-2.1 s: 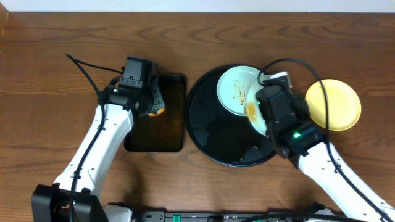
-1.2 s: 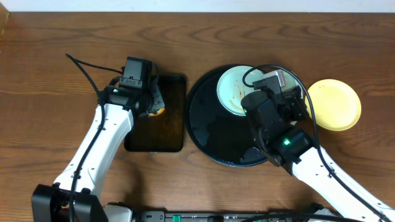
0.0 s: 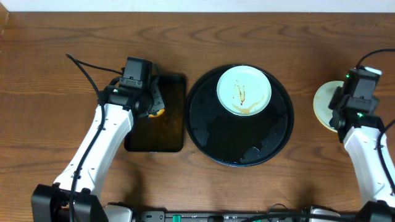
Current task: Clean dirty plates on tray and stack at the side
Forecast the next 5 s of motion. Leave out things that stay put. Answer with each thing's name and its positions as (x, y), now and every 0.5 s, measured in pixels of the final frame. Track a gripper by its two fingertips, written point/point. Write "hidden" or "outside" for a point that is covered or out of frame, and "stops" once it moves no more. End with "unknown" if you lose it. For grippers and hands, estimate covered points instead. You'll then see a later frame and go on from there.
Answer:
pale green plate: (244, 91) (244, 91) (244, 91) (244, 91) (244, 91) (228, 107) (229, 109) (230, 110) (229, 112) (228, 115) (228, 115)
orange and green sponge: (155, 105) (155, 106) (155, 106) (155, 106) (156, 107) (181, 103) (219, 110) (235, 118) (229, 120) (217, 120) (222, 116)
robot's left gripper: (151, 103)/(152, 103) (150, 104)/(152, 104) (151, 104)/(152, 103) (151, 104)/(153, 104) (153, 105)/(155, 105) (178, 103)/(180, 103) (223, 110)/(224, 110) (238, 122)/(239, 122) (222, 111)/(223, 111) (208, 119)/(209, 118) (225, 119)/(226, 119)
robot's right gripper: (356, 97)/(356, 97) (285, 88)/(305, 91) (278, 80)/(295, 82) (267, 89)/(280, 90) (266, 101)/(266, 101) (254, 111)/(254, 111) (254, 113)/(254, 113) (254, 114)/(254, 114) (254, 115)/(254, 115) stops

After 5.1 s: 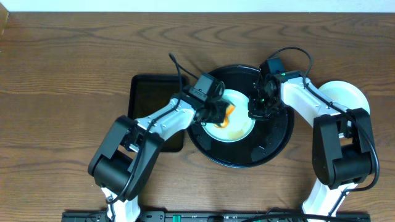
pale green plate: (228, 115) (226, 117) (225, 117) (226, 117) (226, 116) (245, 105) (256, 101) (250, 95) (254, 90) (262, 86) (309, 86)
orange and green sponge: (224, 115) (207, 112) (196, 99) (172, 103) (159, 110) stops
robot's left gripper: (221, 116)/(222, 116) (202, 113)/(203, 113) (194, 99)/(195, 99) (163, 105)/(165, 104) (155, 111)/(156, 111) stops
robot's right gripper: (254, 118)/(254, 118) (252, 118)/(252, 118) (252, 118)/(252, 118) (250, 116)/(255, 116) (251, 116)/(251, 116) (273, 102)/(273, 102) (283, 90)/(283, 90) (264, 87)/(264, 87) (270, 81)/(270, 81) (279, 80)/(279, 80) (337, 81)/(337, 81)

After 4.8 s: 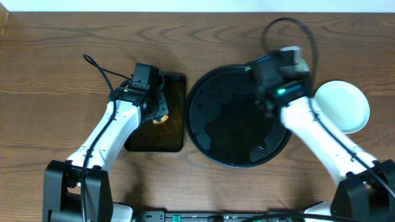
pale green plate: (296, 80) (328, 94) (336, 96) (341, 105) stops
orange and green sponge: (159, 112) (159, 112) (159, 114) (159, 114) (160, 106) (165, 111) (164, 115) (171, 114) (169, 111) (172, 108) (175, 107)
robot's left gripper: (156, 110)/(157, 110) (155, 111)/(157, 111) (155, 112)/(156, 112) (155, 112)/(156, 112) (157, 106)/(158, 106) (168, 116)/(169, 116) (167, 113)/(168, 113) (162, 115)/(163, 115) (169, 112)/(170, 112) (177, 106)/(178, 106) (175, 106)/(180, 105)
robot's right gripper: (311, 77)/(311, 77) (358, 93)/(358, 93) (370, 103)/(371, 103) (363, 100)/(373, 106) (314, 95)/(325, 100) (306, 97)/(317, 101) (307, 99)/(317, 103) stops

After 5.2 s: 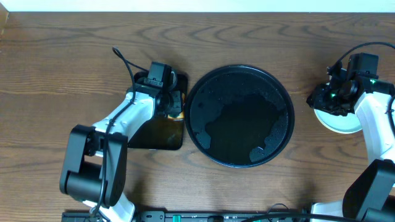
orange and green sponge: (176, 107) (176, 107) (176, 107) (175, 107) (167, 105) stops
robot's left gripper: (170, 106)/(178, 105) (162, 102)/(174, 101) (164, 106)/(173, 106) (169, 108)/(170, 108) (161, 105)/(162, 105) (151, 99)/(169, 98) (139, 127)/(162, 123) (129, 131)/(155, 126) (124, 140)/(150, 136) stops
robot's right gripper: (308, 100)/(318, 104) (308, 100)/(318, 104) (308, 101)/(318, 104) (308, 101)/(318, 104) (308, 101)/(318, 104) (308, 100)/(319, 103) (300, 110)/(324, 115) (308, 109)/(342, 115) (310, 127)/(347, 132) (308, 133)/(344, 138) (308, 123)/(346, 125)

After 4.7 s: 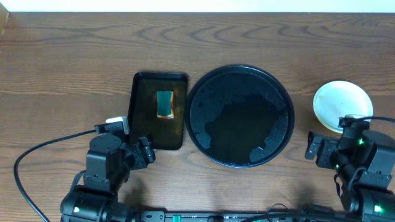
robot's left gripper: (124, 140)/(150, 136) (124, 140)/(150, 136) (124, 140)/(150, 136) (124, 140)/(150, 136) (124, 140)/(150, 136) (119, 142)/(145, 137) (108, 143)/(131, 135) (102, 126)/(128, 121) (105, 129)/(131, 125) stops
robot's right gripper: (310, 134)/(347, 140) (305, 121)/(344, 120) (290, 123)/(326, 120) (286, 127)/(320, 125) stops

